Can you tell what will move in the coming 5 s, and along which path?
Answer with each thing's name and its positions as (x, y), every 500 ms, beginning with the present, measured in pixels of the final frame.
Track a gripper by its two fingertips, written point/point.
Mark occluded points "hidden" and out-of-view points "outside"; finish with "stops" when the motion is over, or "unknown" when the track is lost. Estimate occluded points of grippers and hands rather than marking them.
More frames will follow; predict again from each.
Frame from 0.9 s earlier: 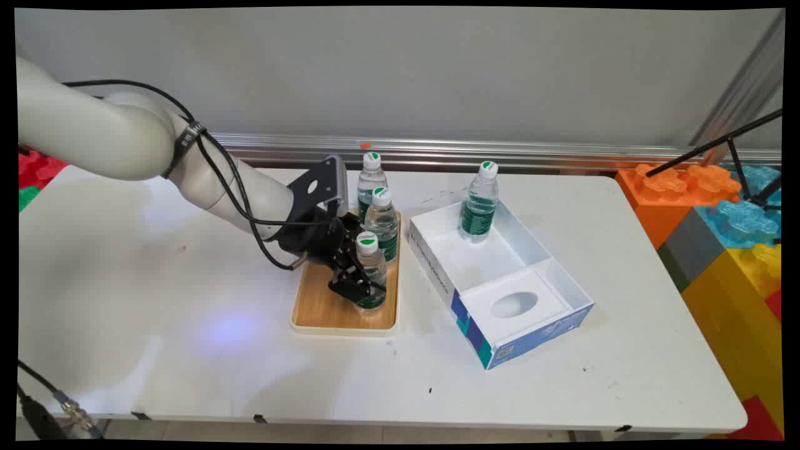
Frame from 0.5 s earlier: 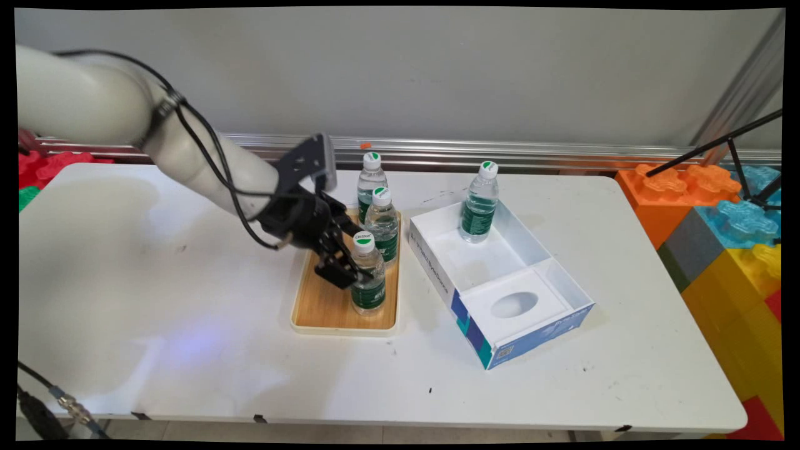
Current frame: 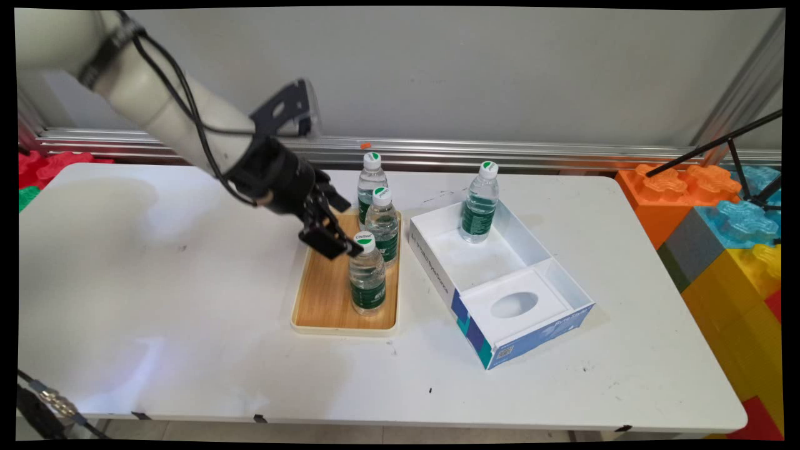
water bottle with green label: (480, 205) (480, 205) (480, 205) (480, 205) (480, 205) (480, 205) (481, 192) (482, 175) (468, 130) (405, 105) (366, 130)
black robot gripper: (360, 251)/(361, 216) (379, 208)/(375, 179) (437, 189)/(427, 167) (472, 197)/(463, 177) (487, 206)/(478, 186) (498, 214)/(488, 195) (501, 199)/(492, 182) (501, 180)/(494, 164) (489, 131)/(481, 115) (428, 108)/(423, 88) (383, 135)/(381, 111)

